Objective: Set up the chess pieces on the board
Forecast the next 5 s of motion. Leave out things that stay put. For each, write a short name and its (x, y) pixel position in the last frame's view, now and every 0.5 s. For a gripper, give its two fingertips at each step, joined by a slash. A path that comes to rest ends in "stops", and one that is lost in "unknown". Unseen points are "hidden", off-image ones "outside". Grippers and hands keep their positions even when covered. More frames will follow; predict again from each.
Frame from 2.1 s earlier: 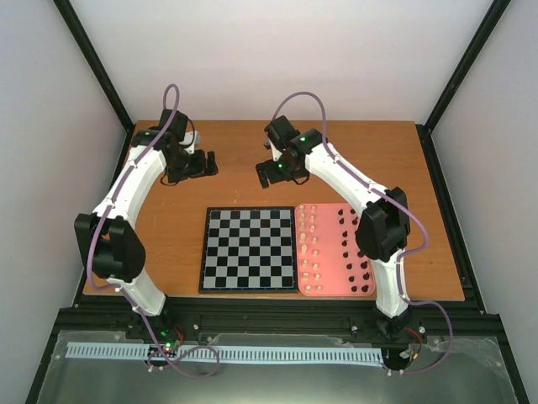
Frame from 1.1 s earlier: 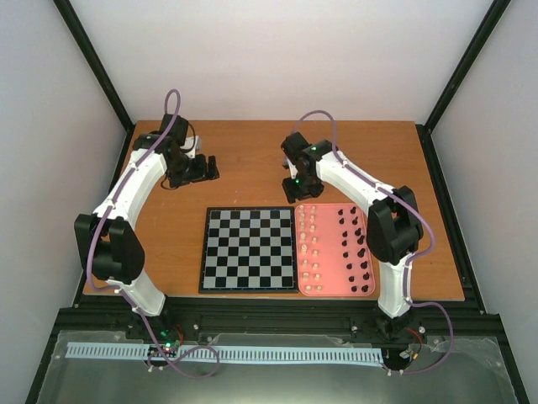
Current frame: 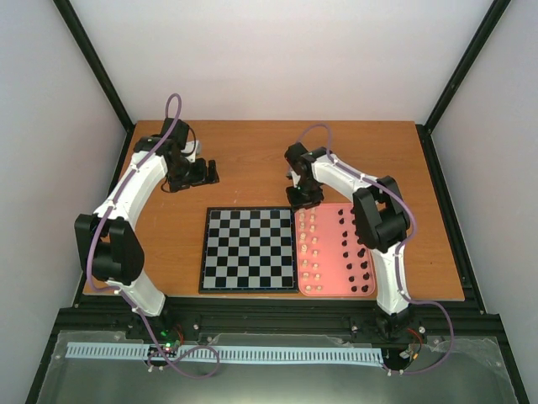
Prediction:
white chess rook: (302, 208) (302, 208) (301, 208) (295, 209) (290, 210) stops
robot's right gripper: (293, 211)/(305, 209) (295, 210)/(304, 208) (299, 209)/(303, 208) (292, 203)/(296, 202) (284, 208)/(287, 206) (283, 211)/(287, 210) (283, 212)/(287, 211) (280, 216)/(293, 212) (281, 197)/(295, 193) (308, 204)/(320, 203) (307, 209)/(317, 208)

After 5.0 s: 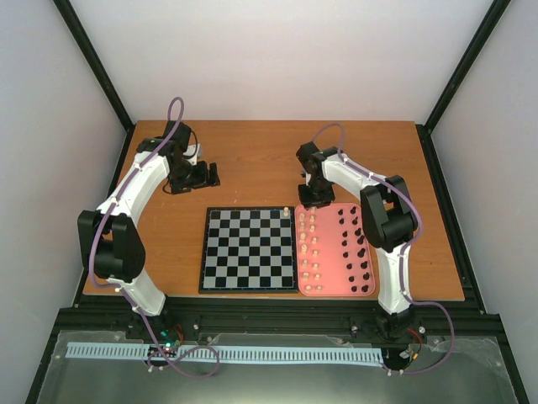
white chess pawn: (313, 209) (313, 209) (308, 197) (274, 207) (274, 211) stops
robot's right gripper: (307, 209)/(317, 207) (310, 209)/(315, 209) (307, 198)/(310, 197) (273, 204)/(275, 203) (273, 211)/(275, 210) (273, 213)/(276, 212) (265, 209)/(276, 205) (296, 201)/(309, 199) (307, 216)/(319, 214) (307, 217)/(317, 216) (307, 217)/(315, 216)

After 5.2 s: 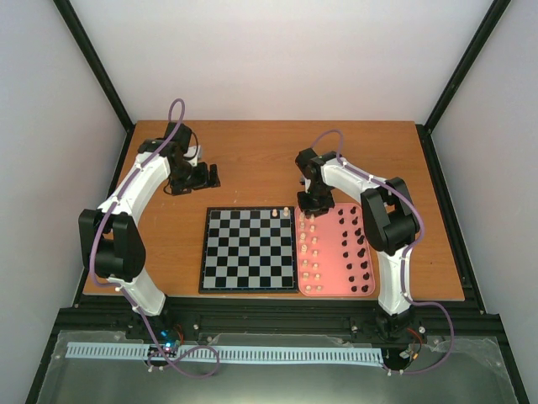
white chess pawn: (312, 218) (312, 218) (312, 216) hidden (272, 221) stops
robot's right gripper: (307, 217)/(314, 216) (308, 219)/(314, 218) (310, 215)/(314, 214) (276, 199)/(279, 198) (272, 220)/(275, 219) (273, 222)/(276, 221) (274, 224)/(277, 223) (274, 222)/(277, 221) (272, 223)/(278, 221) (267, 205)/(282, 200) (299, 214)/(313, 212)

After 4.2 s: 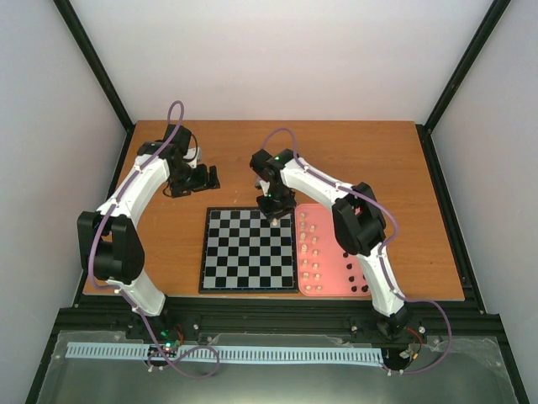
white chess knight: (302, 216) (302, 216) (302, 216) (302, 216) (301, 216) (296, 216) (291, 215) (287, 218) stops
robot's right gripper: (268, 221)/(276, 219) (284, 206)/(299, 202) (297, 214)/(311, 211) (297, 217)/(306, 215) (300, 217)/(303, 216) (298, 204)/(300, 203) (287, 212)/(290, 211) (286, 215)/(289, 214) (284, 216)/(287, 216) (284, 219)/(287, 218) (280, 220)/(290, 217)

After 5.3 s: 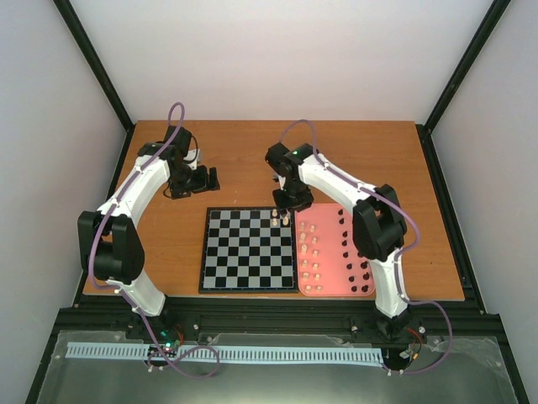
white chess bishop: (302, 226) (302, 226) (302, 226) (302, 226) (301, 225) (297, 221) (292, 224) (289, 225) (288, 227) stops
robot's right gripper: (282, 216)/(297, 211) (296, 223)/(310, 220) (296, 224)/(308, 222) (297, 225)/(306, 223) (301, 225)/(305, 225) (297, 216)/(301, 215) (289, 224)/(293, 222) (286, 223)/(290, 222) (285, 227)/(289, 226) stops

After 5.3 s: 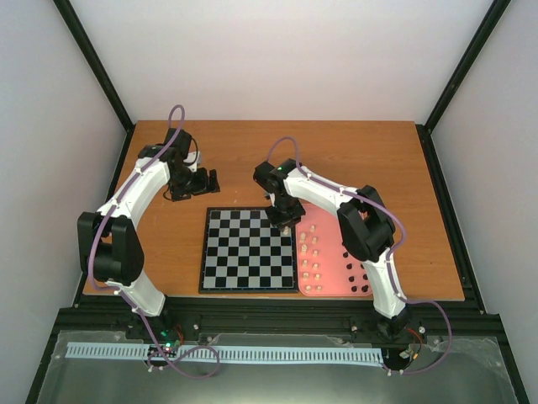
tall white chess piece: (303, 248) (303, 248) (303, 248) (303, 248) (303, 248) (303, 248) (303, 248) (303, 248) (299, 241) (293, 235) (289, 236)
robot's right gripper: (281, 230)/(289, 227) (280, 224)/(294, 218) (296, 227)/(310, 223) (296, 234)/(309, 231) (297, 235)/(309, 232) (298, 241)/(311, 238) (296, 248)/(309, 244) (299, 248)/(308, 246) (298, 240)/(302, 238) (289, 232)/(294, 230) (285, 233)/(289, 232)

